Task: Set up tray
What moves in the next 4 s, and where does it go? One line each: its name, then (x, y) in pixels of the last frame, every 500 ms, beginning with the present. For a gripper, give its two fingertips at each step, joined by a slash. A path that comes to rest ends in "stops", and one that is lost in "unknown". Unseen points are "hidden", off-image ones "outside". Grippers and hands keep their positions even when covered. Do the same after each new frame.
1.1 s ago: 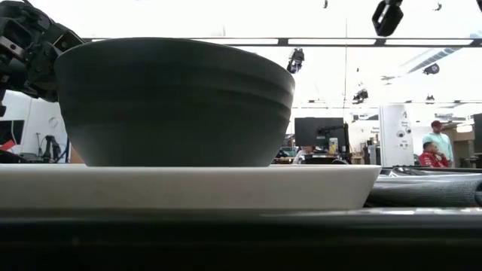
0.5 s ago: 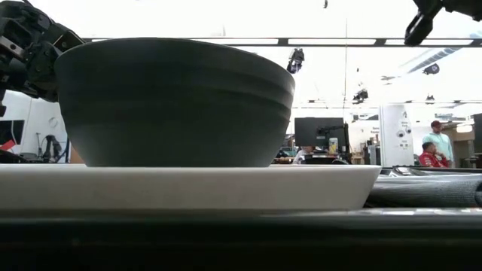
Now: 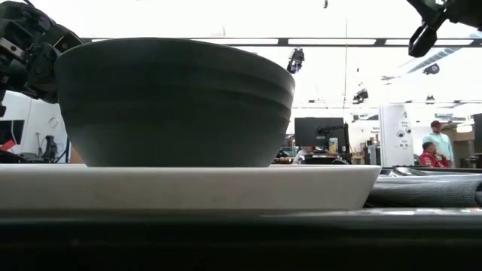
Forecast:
robot's right gripper: outside outside outside/(389, 6) (386, 31)/(382, 36) (386, 60)/(381, 64) (385, 70)/(380, 74) stops

